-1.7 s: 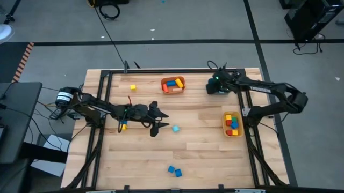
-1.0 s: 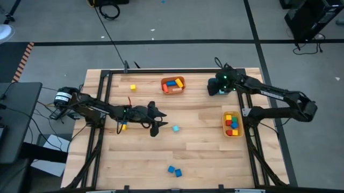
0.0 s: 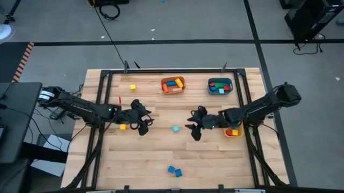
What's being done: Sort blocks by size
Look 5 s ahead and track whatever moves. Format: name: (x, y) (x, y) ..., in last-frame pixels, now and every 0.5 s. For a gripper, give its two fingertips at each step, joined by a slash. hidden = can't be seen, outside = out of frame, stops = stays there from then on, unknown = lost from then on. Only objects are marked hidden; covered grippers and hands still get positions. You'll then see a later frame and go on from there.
green rectangular block: hidden hidden hidden hidden (123, 115) hidden hidden hidden hidden hidden (169, 92)
robot's left gripper: (152, 113)/(154, 119) (152, 113)/(156, 121) (149, 108)/(156, 117) (123, 105)/(133, 113) (115, 107)/(126, 113) (117, 111)/(127, 116) (120, 114)/(128, 118) (121, 116)/(126, 118) (123, 115)/(127, 117) (153, 99)/(156, 102) (174, 87)/(177, 90)
robot's right gripper: (185, 125)/(187, 120) (185, 132)/(187, 126) stops

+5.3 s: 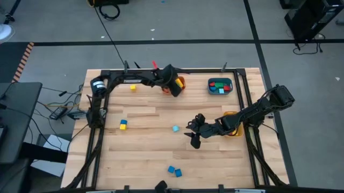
robot's left gripper: (174, 84)/(177, 87) (173, 82)/(176, 86) (175, 84)/(178, 88) (161, 101)/(164, 106) (149, 120)/(151, 125) (154, 120)/(156, 126) (154, 121)/(156, 127) (156, 132)/(156, 138) stops
robot's right gripper: (184, 134)/(186, 128) (185, 134)/(186, 128) (186, 134)/(187, 128) (186, 134)/(188, 128) (186, 136)/(188, 130) (184, 140)/(184, 134) (178, 144)/(177, 135) (173, 166)/(169, 158) (174, 175)/(169, 169) (174, 173)/(169, 167) (173, 169)/(170, 165)

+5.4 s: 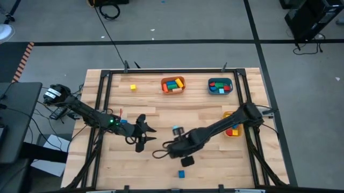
robot's left gripper: (157, 132)/(156, 138) (157, 132)/(157, 138) (157, 132)/(157, 138) (157, 132)/(157, 138) (157, 132)/(157, 138) (157, 132)/(157, 138) (157, 129)/(158, 136) (156, 127)/(157, 135) (126, 122)/(132, 126) (120, 125)/(127, 128) (121, 128)/(127, 131)
robot's right gripper: (179, 152)/(177, 147) (203, 132)/(204, 127) (226, 118)/(230, 116) (226, 121)/(231, 116) (223, 119)/(227, 115) (208, 117)/(212, 113) (196, 127)/(199, 123) (189, 132)/(192, 128) stops

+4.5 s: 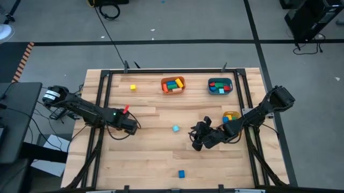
large yellow cube: hidden hidden hidden (152, 129) (155, 127) (158, 125) (159, 125) (159, 125) (160, 124) (177, 127) (195, 129)
robot's left gripper: (121, 125)/(128, 128) (121, 128)/(127, 130) (129, 130)/(132, 131) (151, 130)/(153, 132) (156, 126)/(158, 128) (159, 126)/(160, 128) (160, 126)/(161, 128) (160, 125)/(162, 128) (160, 123)/(162, 128) (160, 121)/(162, 128) (160, 116)/(162, 124)
robot's right gripper: (189, 133)/(191, 128) (188, 133)/(191, 128) (189, 134)/(191, 129) (183, 132)/(185, 127) (171, 136)/(174, 129) (160, 134)/(164, 124) (157, 130)/(160, 120) (157, 127)/(159, 122) (159, 126)/(160, 121) (172, 131)/(174, 126) (192, 131)/(195, 126)

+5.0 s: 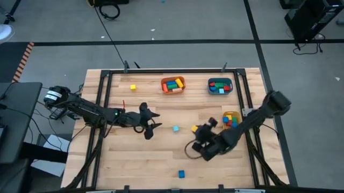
large yellow cube: (195, 129) hidden hidden hidden hidden hidden (230, 127) stops
light blue cube: (176, 129) (176, 129) (176, 129) (176, 129) (176, 129) (176, 129) (176, 129) (176, 128) (182, 120) (199, 100) hidden
robot's right gripper: (192, 131)/(195, 126) (227, 124)/(231, 121) (231, 129)/(235, 125) (232, 127)/(236, 123) (206, 127)/(211, 121) (184, 139)/(186, 130) (176, 133)/(176, 124) (176, 133)/(175, 125) (178, 130)/(178, 126) (194, 106)/(195, 102) (215, 87)/(218, 86)

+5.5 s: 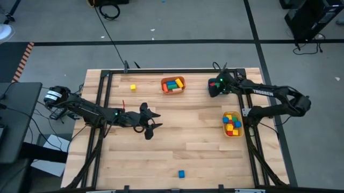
robot's left gripper: (161, 116)/(163, 124) (161, 116)/(163, 124) (161, 116)/(163, 124) (161, 113)/(164, 122) (152, 96)/(159, 101) (130, 85)/(139, 85) (131, 84)/(139, 84) (132, 87)/(139, 87) (136, 89)/(140, 90) (146, 93)/(150, 94) (165, 106)/(167, 108)
robot's right gripper: (213, 90)/(221, 87) (211, 90)/(216, 87) (206, 97)/(211, 94) (204, 110)/(207, 106) (205, 115)/(208, 111) (203, 118)/(207, 114) (203, 118)/(207, 113) (203, 118)/(207, 113) (203, 118)/(207, 114) (207, 123)/(210, 119) (202, 129)/(204, 126)

